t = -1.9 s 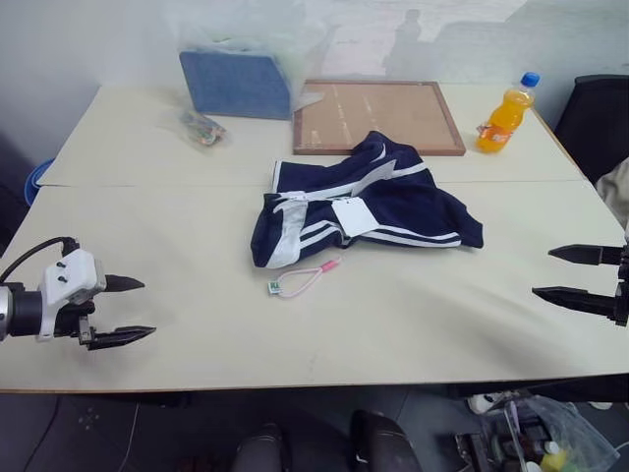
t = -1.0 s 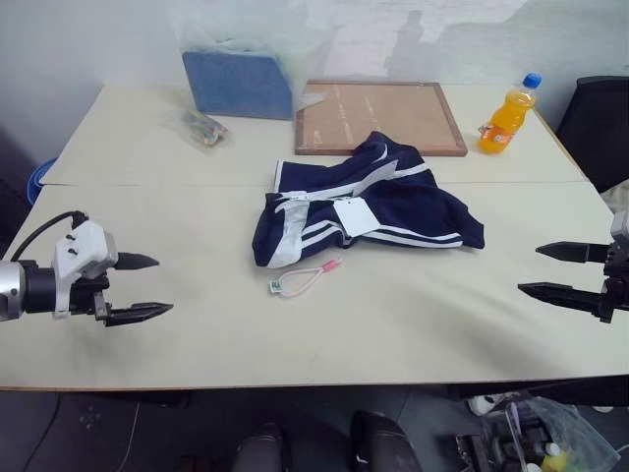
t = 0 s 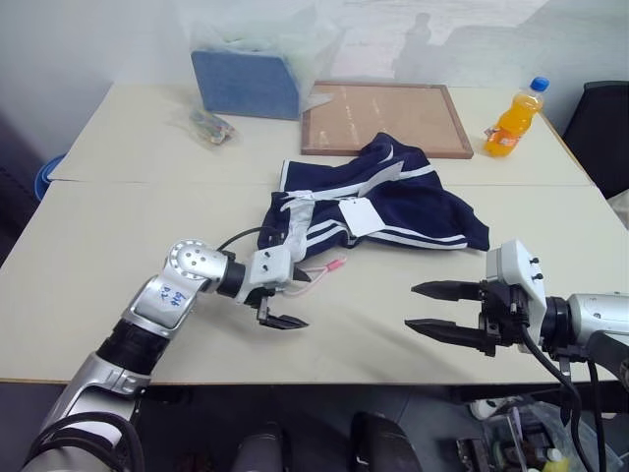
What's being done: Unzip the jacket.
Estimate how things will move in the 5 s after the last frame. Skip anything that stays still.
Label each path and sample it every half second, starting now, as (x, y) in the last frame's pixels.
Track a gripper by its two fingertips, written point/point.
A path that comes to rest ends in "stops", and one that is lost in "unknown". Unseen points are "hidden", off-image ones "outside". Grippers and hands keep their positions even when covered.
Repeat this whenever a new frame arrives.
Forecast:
navy jacket with white stripes: (364, 205) (364, 205) (364, 205) (364, 205) (363, 205) (362, 205) (361, 205) (363, 241) (365, 283) (367, 293) (368, 298)
pink looped cable: (307, 277) (294, 283) (238, 282) (142, 253) (136, 254) (134, 256) (131, 258) (132, 257) (142, 253) (143, 253) hidden
left gripper: (312, 280)/(309, 325) (293, 291)/(293, 311) (230, 291)/(232, 297) (145, 263)/(154, 268) (123, 256)/(152, 270) (199, 250)/(217, 261) (275, 243)/(281, 251) (297, 271)/(297, 277) (284, 312)/(283, 317) (272, 303)/(266, 346) (276, 279)/(267, 331)
right gripper: (411, 289)/(404, 323) (418, 278)/(407, 319) (425, 260)/(411, 306) (424, 247)/(408, 293) (437, 244)/(422, 285) (437, 244)/(427, 272) (437, 245)/(433, 259) (456, 297)/(455, 303) (467, 345)/(466, 352) (463, 319)/(455, 371) (443, 321)/(434, 364)

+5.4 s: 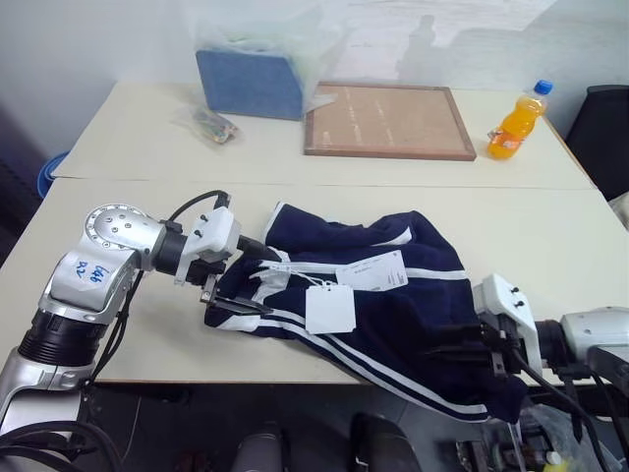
navy jacket with white stripes: (368, 302) (361, 304) (357, 305) (356, 305) (355, 306) (352, 306) (350, 307) (355, 307) (374, 301) (378, 302) (371, 306)
left gripper: (282, 259)/(273, 311) (285, 258)/(277, 308) (288, 258)/(280, 307) (292, 258)/(283, 306) (297, 259)/(286, 306) (298, 257)/(288, 304) (301, 257)/(292, 304) (307, 258)/(296, 301) (310, 256)/(299, 297) (294, 266)/(286, 311) (280, 266)/(272, 314)
right gripper: (425, 330)/(417, 354) (440, 368)/(439, 377) (440, 375)/(437, 407) (406, 332)/(402, 366) (372, 289)/(367, 325) (355, 276)/(357, 307) (365, 263)/(368, 277) (421, 245)/(422, 251) (487, 234)/(486, 239) (470, 234)/(468, 239) (426, 253)/(424, 257)

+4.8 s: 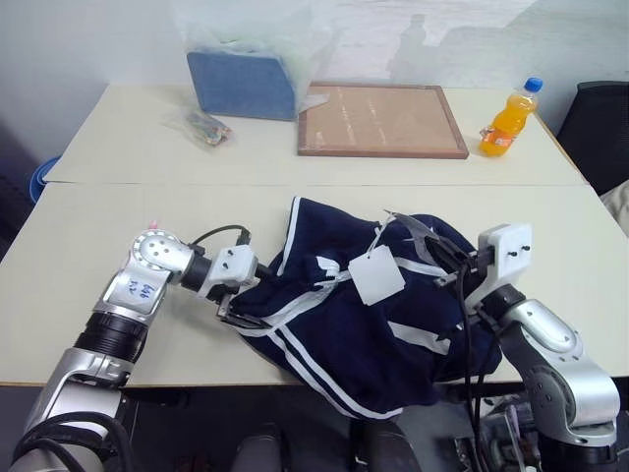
navy jacket with white stripes: (371, 306) (371, 306) (371, 306) (372, 307) (372, 307) (368, 305) (369, 305) (372, 306) (380, 309) stops
left gripper: (278, 278)/(272, 325) (323, 255)/(309, 304) (347, 253)/(333, 290) (340, 260)/(330, 285) (333, 263)/(325, 286) (307, 266)/(303, 293) (275, 293)/(263, 337) (274, 303)/(257, 343) (279, 322)/(269, 344) (281, 330)/(272, 352) (283, 268)/(282, 295)
right gripper: (427, 236)/(425, 241) (426, 253)/(424, 257) (428, 254)/(426, 258) (447, 253)/(445, 258) (476, 251)/(474, 256) (442, 267)/(426, 283) (464, 314)/(447, 355) (480, 347)/(478, 383) (518, 350)/(520, 364) (528, 345)/(527, 367) (475, 261)/(471, 290)

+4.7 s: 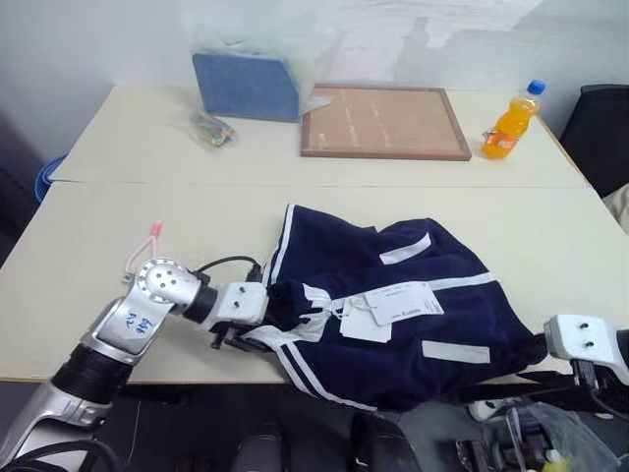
navy jacket with white stripes: (383, 311) (377, 311) (371, 312) (371, 311) (382, 302) (384, 299) (390, 300) stops
pink looped cable: (144, 252) hidden (129, 259) (129, 259) (129, 259) (124, 261) (134, 257) (139, 254) (142, 253) stops
left gripper: (283, 325)/(272, 350) (283, 230)/(289, 258) (293, 245)/(297, 265) (296, 244)/(298, 251) (320, 205)/(320, 210) (311, 196)/(314, 208) (358, 205)/(351, 247) (372, 224)/(358, 273) (375, 244)/(354, 293) (361, 263)/(335, 308) (357, 262)/(334, 305)
right gripper: (517, 342)/(514, 375) (446, 206)/(442, 233) (413, 218)/(429, 246) (415, 229)/(423, 238) (426, 221)/(431, 227) (425, 220)/(433, 231) (433, 212)/(433, 259) (425, 233)/(416, 286) (412, 261)/(395, 311) (397, 280)/(378, 322) (392, 281)/(376, 321)

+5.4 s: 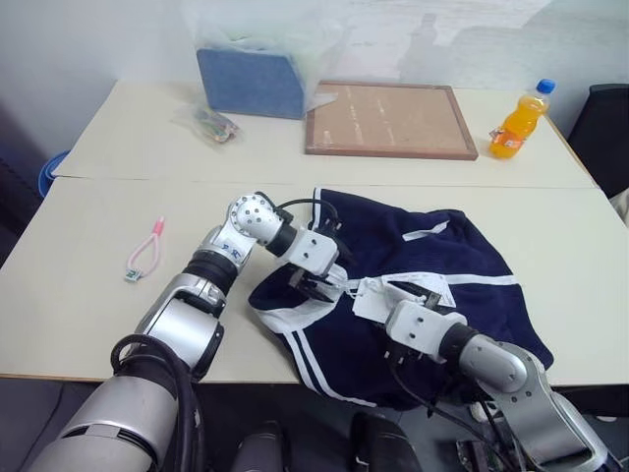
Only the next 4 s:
left gripper: (354, 262)/(333, 302) (354, 262)/(334, 302) (364, 260)/(344, 300) (378, 257)/(360, 296) (346, 268)/(335, 294) (330, 280)/(327, 292) stops
right gripper: (387, 282)/(374, 321) (403, 269)/(396, 291) (408, 270)/(404, 280) (406, 275)/(404, 280) (409, 275)/(407, 280) (413, 271)/(411, 276) (463, 266)/(460, 270) outside outside

